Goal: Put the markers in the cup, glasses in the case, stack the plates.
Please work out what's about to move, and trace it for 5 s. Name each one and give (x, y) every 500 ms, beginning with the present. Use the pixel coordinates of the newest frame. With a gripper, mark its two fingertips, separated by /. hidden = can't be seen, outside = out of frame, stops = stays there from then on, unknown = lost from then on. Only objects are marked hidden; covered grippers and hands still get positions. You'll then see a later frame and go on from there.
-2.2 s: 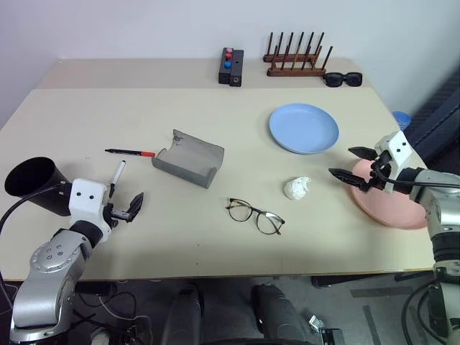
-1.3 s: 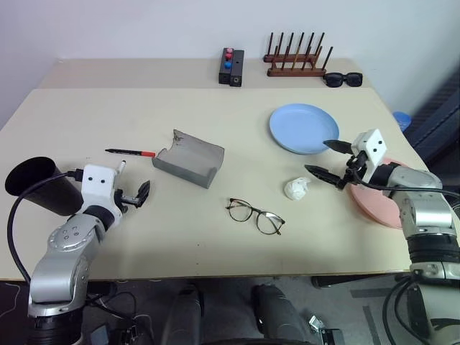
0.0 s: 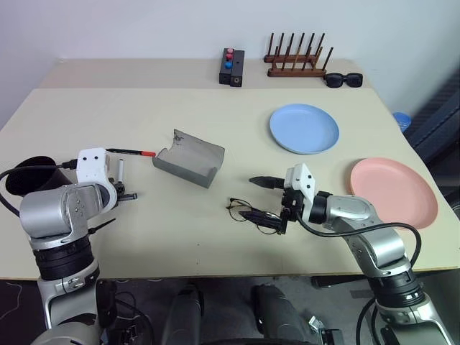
white marker with black cap: (119, 178) (74, 115) hidden hidden hidden hidden (45, 194) stops
left gripper: (112, 183)/(121, 183) (74, 124)/(80, 124) (19, 117)/(26, 118) (1, 145)/(7, 147) (0, 152)/(5, 154) (0, 166)/(26, 152) (45, 120)/(89, 108) (106, 143)/(138, 131) (122, 157)/(141, 143) (121, 143)/(130, 133) (71, 123)/(76, 120)
right gripper: (238, 213)/(249, 180) (232, 202)/(243, 169) (219, 194)/(230, 160) (206, 193)/(216, 157) (202, 195)/(213, 158) (203, 196)/(213, 158) (206, 185)/(219, 149) (211, 171)/(226, 141) (212, 175)/(228, 144) (212, 179)/(228, 148) (209, 179)/(224, 147)

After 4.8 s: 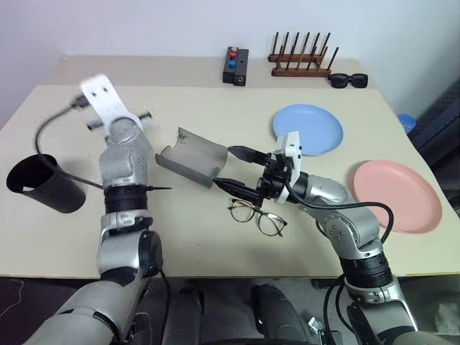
grey glasses case: (190, 159) (190, 159) (190, 159) (190, 159) (190, 159) (190, 159) (188, 165) (186, 175) (184, 185) (189, 179) (192, 175)
left gripper: (115, 116)/(121, 114) (4, 132)/(10, 131) (5, 152)/(11, 149) (16, 154)/(31, 143) (98, 112)/(136, 123) (157, 143)/(177, 168) (173, 166)/(183, 189) (174, 182)/(180, 198) (175, 198)/(178, 206) (182, 175)/(186, 189) (183, 167)/(188, 186)
right gripper: (212, 180)/(228, 148) (206, 178)/(219, 147) (195, 185)/(207, 149) (197, 185)/(209, 150) (205, 183)/(216, 148) (234, 207)/(240, 172) (244, 216)/(250, 182) (246, 218)/(251, 184) (247, 220)/(253, 186) (251, 221)/(257, 188) (252, 219)/(259, 189)

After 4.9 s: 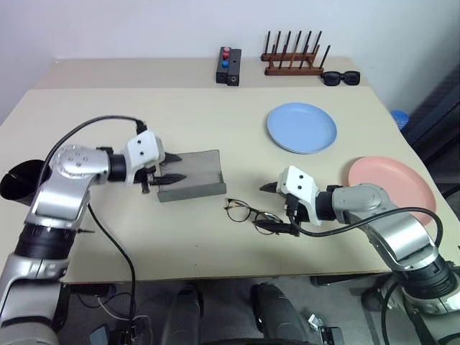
thin-framed eyeglasses: (255, 216) (255, 216) (257, 209) (257, 208) (257, 208) (257, 206) (230, 180) (168, 172) (187, 175) (189, 183) (193, 183)
left gripper: (183, 158)/(187, 177) (184, 202)/(192, 221) (182, 203)/(192, 220) (183, 202)/(194, 219) (186, 207)/(196, 223) (187, 211)/(197, 228) (158, 206)/(172, 219) (134, 206)/(149, 216) (140, 212)/(155, 222) (143, 213)/(158, 224) (143, 170)/(150, 175)
right gripper: (252, 221)/(259, 188) (253, 211)/(259, 190) (254, 205)/(257, 201) (255, 204)/(258, 200) (256, 204)/(259, 193) (255, 201)/(257, 196) (231, 173)/(234, 170) (168, 165)/(170, 162) (187, 169)/(189, 167) (191, 182)/(193, 178) (199, 180)/(202, 150)

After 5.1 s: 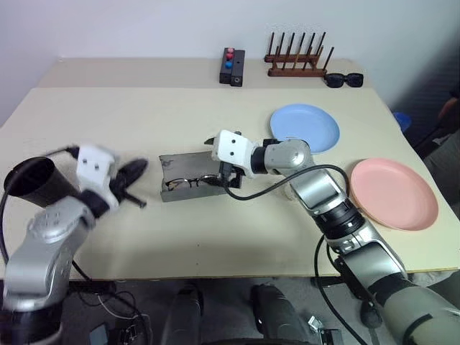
grey glasses case: (193, 176) (191, 178) (194, 184) (198, 190) (200, 190) stops
blue plate: (304, 129) (304, 129) (304, 129) (309, 126) (321, 121) (354, 136) (400, 194) stops
crumpled white tissue: (297, 188) (297, 188) (297, 188) (298, 188) (300, 189) (304, 190) (301, 189) (304, 190) (295, 185) (334, 176) (366, 175)
left gripper: (143, 160)/(147, 162) (167, 137)/(169, 140) (183, 162)/(186, 165) (197, 177)/(200, 181) (211, 173)/(214, 176) (239, 174)/(242, 177) (267, 180)/(270, 183) (236, 181)/(239, 184) (239, 185)/(241, 188) (248, 187)/(250, 190) (249, 188)/(251, 191)
right gripper: (201, 179)/(204, 142) (235, 200)/(240, 164) (260, 191)/(273, 160) (274, 169)/(288, 146) (297, 154)/(305, 141) (336, 163)/(342, 154) (381, 209)/(394, 189) (294, 197)/(309, 177) (302, 192)/(305, 187) (341, 182)/(345, 177) (374, 180)/(379, 175)

